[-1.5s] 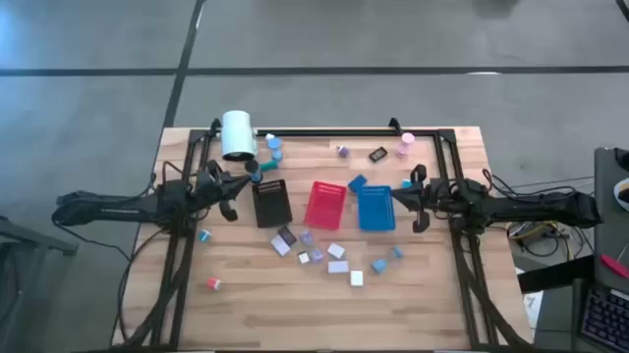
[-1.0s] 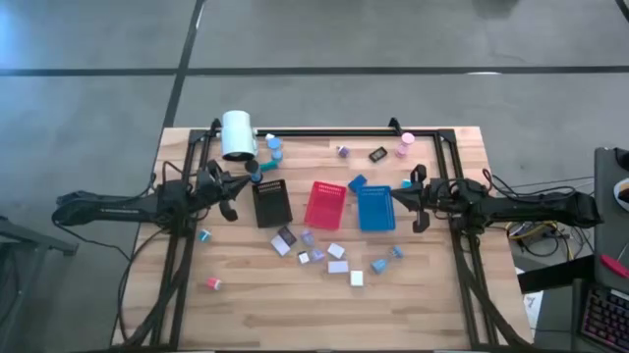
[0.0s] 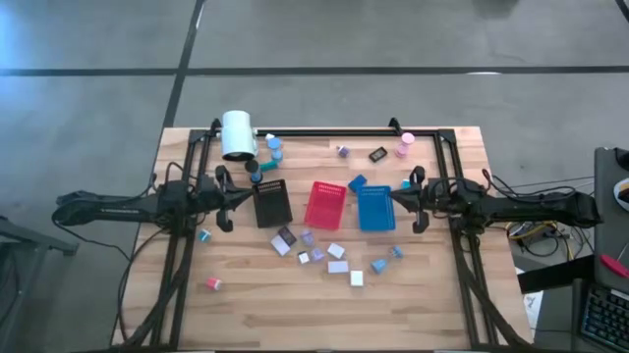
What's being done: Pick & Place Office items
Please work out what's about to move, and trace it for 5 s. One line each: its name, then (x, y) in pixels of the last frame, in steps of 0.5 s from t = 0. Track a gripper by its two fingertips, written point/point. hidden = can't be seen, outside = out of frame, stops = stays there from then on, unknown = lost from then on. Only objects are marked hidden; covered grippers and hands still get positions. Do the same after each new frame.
robot's right gripper: (388, 194)/(388, 194) (388, 193)/(388, 193) (388, 188)/(388, 188) (395, 159)/(398, 155) (401, 153)/(411, 142) (406, 140)/(421, 130) (396, 152)/(409, 142) (400, 146)/(413, 135) (396, 145)/(408, 135) stops

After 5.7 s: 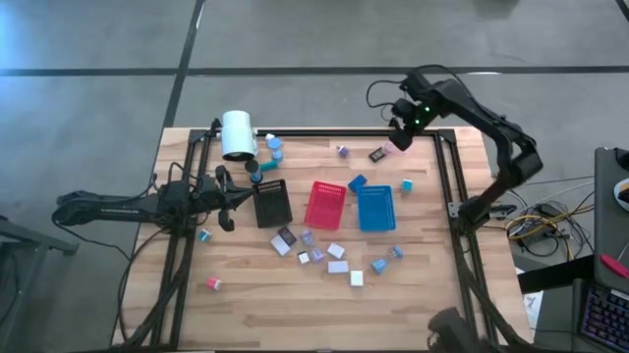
pink hourglass: (396, 142) (371, 150) (379, 165) (385, 176) (384, 178) (391, 167) (387, 174) (380, 187) (375, 195) hidden hidden
robot's right gripper: (394, 142)/(399, 136) (379, 154)/(381, 145) (394, 178)/(393, 166) (397, 182)/(396, 170) (393, 185)/(393, 173) (400, 170)/(403, 159) (393, 176)/(394, 165) (378, 190)/(378, 180) (372, 196)/(373, 185) (366, 193)/(368, 184) (363, 198)/(367, 185)

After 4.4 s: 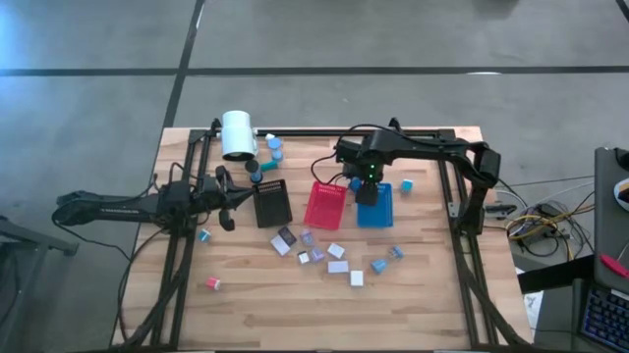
robot's left gripper: (255, 190)/(255, 191) (255, 190)/(255, 191) (255, 190)/(255, 191) (256, 191)/(256, 192) (256, 192)/(256, 192) (254, 185)/(254, 185) (254, 185)/(254, 185) (261, 199)/(261, 199) (280, 231)/(280, 231) (284, 240)/(286, 246) (280, 249)/(290, 265)
robot's right gripper: (366, 193)/(368, 183) (364, 195)/(367, 184) (365, 198)/(369, 182) (362, 181)/(364, 163) (396, 179)/(397, 172) (390, 195)/(390, 195) (391, 197)/(391, 197) (392, 205)/(392, 205) stops

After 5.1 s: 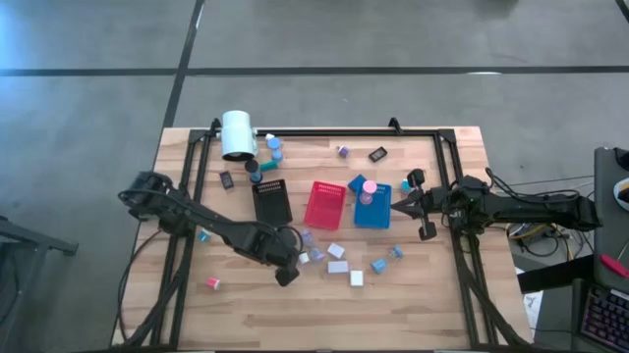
lavender rectangular box: hidden hidden hidden hidden hidden hidden (291, 254) (267, 218) (253, 212) (252, 203) (257, 176)
robot's left gripper: (280, 250)/(290, 266) (280, 242)/(291, 258) (277, 239)/(291, 259) (273, 233)/(288, 252) (275, 233)/(287, 253) (279, 241)/(287, 256) (293, 244)/(297, 263) (273, 206)/(273, 228) (254, 203)/(253, 225) (251, 196)/(252, 215) (269, 161)/(279, 179)

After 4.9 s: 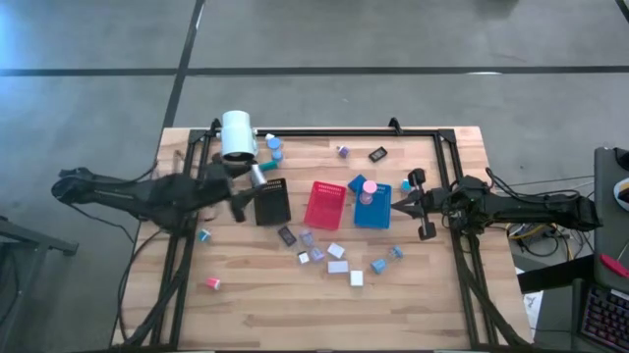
lavender rectangular box: (257, 176) hidden hidden hidden hidden hidden (326, 201) stops
robot's left gripper: (259, 165)/(267, 183) (318, 169)/(325, 186) (326, 183)/(332, 199) (324, 188)/(331, 204) (325, 191)/(332, 208) (325, 184)/(330, 203) (289, 165)/(293, 181) (259, 187)/(259, 187) (256, 195)/(256, 195) stops

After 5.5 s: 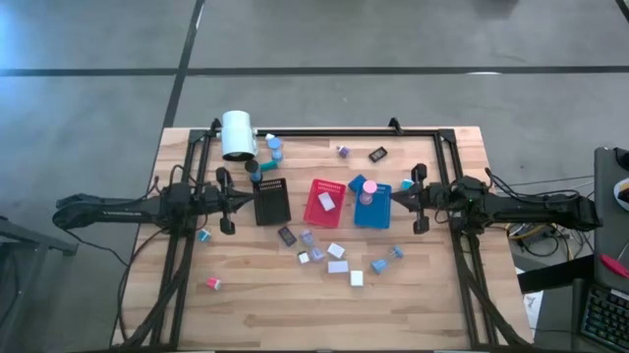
small purple and white stamp: (342, 151) (342, 151) (342, 151) (342, 151) (342, 151) hidden hidden hidden hidden (310, 146) (313, 174)
robot's right gripper: (389, 195)/(389, 195) (389, 194)/(389, 194) (389, 194)/(389, 194) (380, 177)/(380, 177) (359, 155)/(360, 153) (343, 153)/(349, 143) (339, 156)/(346, 144) (341, 158)/(347, 148) (341, 158)/(344, 153) (318, 149)/(319, 144) (325, 186)/(323, 180)

